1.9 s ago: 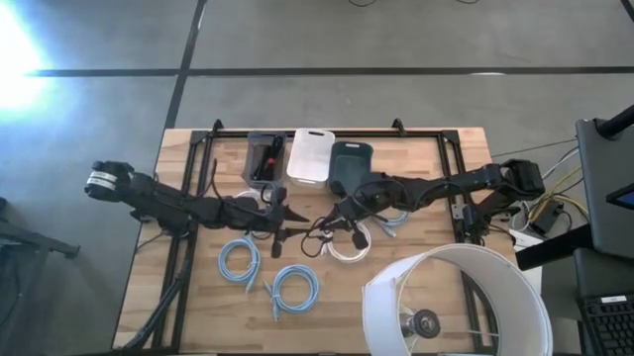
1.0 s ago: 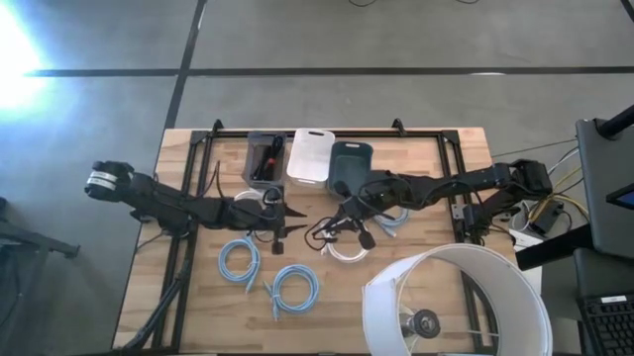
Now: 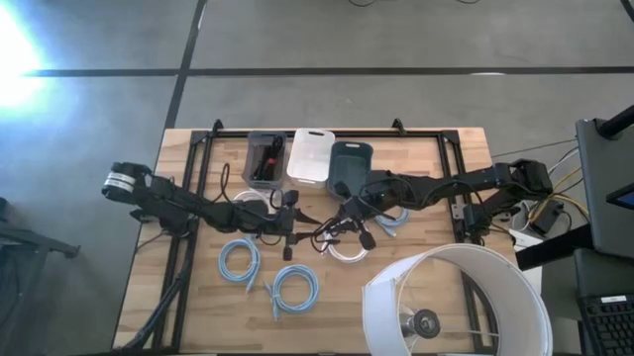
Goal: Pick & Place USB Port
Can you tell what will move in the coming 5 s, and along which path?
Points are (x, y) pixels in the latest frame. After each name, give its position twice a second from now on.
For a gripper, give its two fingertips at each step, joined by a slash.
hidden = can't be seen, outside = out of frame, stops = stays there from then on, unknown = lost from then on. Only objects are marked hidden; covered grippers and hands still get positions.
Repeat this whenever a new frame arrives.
black cable: (324, 234) (324, 227) (325, 220) (325, 214) (324, 215) (325, 212) (311, 197) (276, 159) (270, 153) (268, 157) (269, 158)
robot's left gripper: (323, 223)/(322, 231) (322, 223)/(322, 231) (322, 219)/(321, 234) (323, 204)/(326, 220) (325, 208)/(327, 215) (324, 207)/(325, 208) (309, 194)/(310, 194) (267, 153)/(267, 154) (261, 145)/(262, 145) (263, 156)/(265, 157) (258, 143)/(263, 145)
robot's right gripper: (326, 229)/(326, 228) (327, 229)/(326, 228) (329, 216)/(329, 215) (328, 218)/(328, 217) (327, 220)/(327, 219) (331, 220)/(330, 214) (333, 212)/(332, 203) (333, 211)/(333, 202) (333, 217)/(332, 209) (340, 221)/(339, 213) (340, 221)/(339, 213)

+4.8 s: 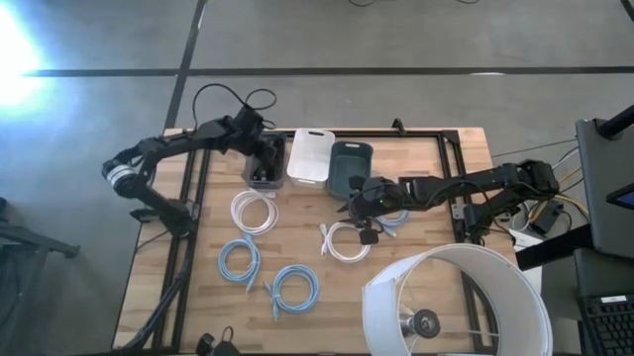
coiled white cable: (255, 212) (255, 212) (255, 212) (255, 212) (254, 211) (254, 209) (274, 200) (296, 183) (310, 165) (317, 156) (315, 160)
robot's left gripper: (259, 147)/(264, 149) (265, 148)/(269, 151) (281, 190)/(285, 195) (273, 215)/(277, 220) (265, 219)/(270, 223) (263, 219)/(267, 222) (282, 209)/(283, 210) (303, 196)/(304, 197) (320, 172)/(320, 172) (324, 162)/(325, 163) (323, 164)/(325, 166)

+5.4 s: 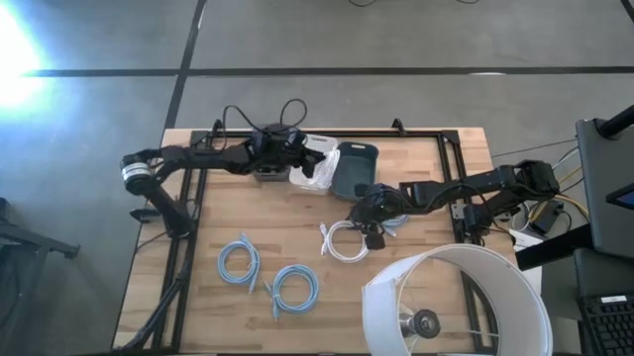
coiled white cable: (347, 241) (347, 241) (347, 241) (347, 241) (346, 242) (344, 244) (345, 231) (346, 214) (348, 200) (347, 196) (342, 192)
robot's left gripper: (322, 154)/(325, 156) (317, 164)/(319, 167) (326, 190)/(328, 194) (329, 200)/(330, 205) (330, 199)/(330, 204) (330, 199)/(330, 204) (330, 199)/(330, 204) (330, 200)/(330, 204) (330, 200)/(331, 204) (329, 195)/(330, 199) (326, 187)/(329, 191)
robot's right gripper: (348, 229)/(346, 221) (349, 229)/(347, 222) (346, 230)/(345, 220) (336, 228)/(336, 218) (336, 233)/(335, 223) (338, 230)/(338, 227) (339, 228)/(339, 226) (344, 216)/(344, 214) (359, 182)/(360, 180) (358, 181)/(359, 178) (354, 179)/(356, 177)

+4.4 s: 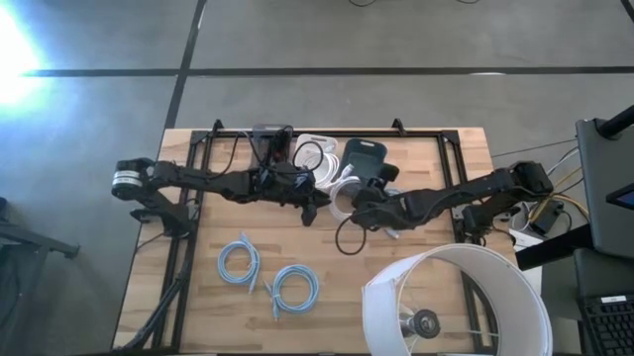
coiled white cable: (348, 197) (343, 193) (338, 189) (336, 188) (336, 188) (338, 186) (333, 180) (326, 173) (319, 166) stops
robot's left gripper: (329, 195)/(330, 199) (327, 188)/(329, 192) (324, 180)/(326, 182) (323, 179)/(323, 180) (323, 179)/(323, 179) (323, 178)/(323, 178) (319, 172)/(320, 173) (307, 155)/(307, 155) (302, 156)/(303, 157) (298, 151)/(301, 154) (311, 151)/(314, 153)
robot's right gripper: (359, 181)/(360, 179) (354, 179)/(356, 177) (351, 182)/(353, 180) (350, 184)/(351, 181) (350, 187)/(353, 180) (351, 190)/(356, 179) (372, 187)/(378, 177) stops

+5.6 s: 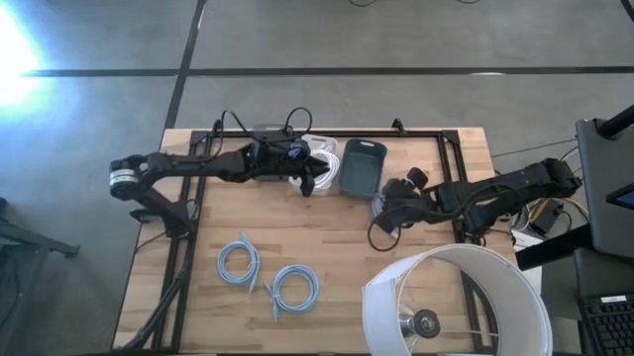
robot's left gripper: (326, 162)/(328, 166) (327, 159)/(329, 163) (330, 154)/(331, 158) stops
robot's right gripper: (381, 198)/(387, 189) (386, 225)/(391, 217) (384, 234)/(387, 225) (388, 233)/(391, 224) (390, 234)/(391, 230) (388, 236)/(388, 236) (389, 233)/(389, 233) (387, 232)/(387, 232) (385, 226)/(385, 226) stops

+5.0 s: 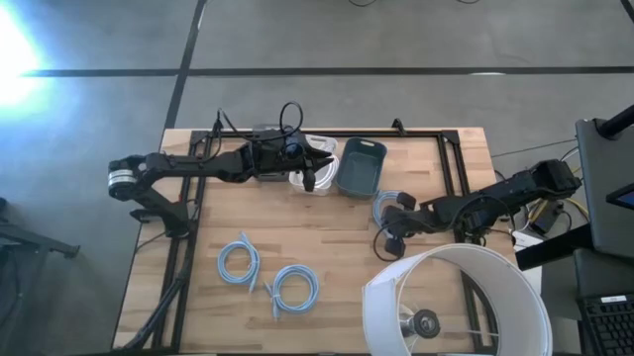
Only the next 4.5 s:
coiled light blue cable: (391, 213) (391, 213) (391, 212) (391, 211) (388, 210) (385, 209) (379, 200) (373, 186) (365, 177) (357, 169)
robot's left gripper: (330, 153)/(332, 157) (330, 153)/(332, 157) (330, 153)/(332, 157) (330, 154)/(331, 158) (330, 154)/(331, 158) (330, 154)/(332, 158) (330, 154)/(332, 158) (330, 155)/(332, 158) (335, 174)/(336, 178) (335, 178)/(336, 183)
robot's right gripper: (382, 226)/(382, 226) (384, 222)/(384, 222) (385, 228)/(388, 220) (388, 231)/(390, 225) (384, 230)/(384, 229) (380, 217)/(380, 216) (386, 234)/(386, 232) (384, 208)/(385, 206) (358, 178)/(358, 176) (350, 184)/(351, 182)

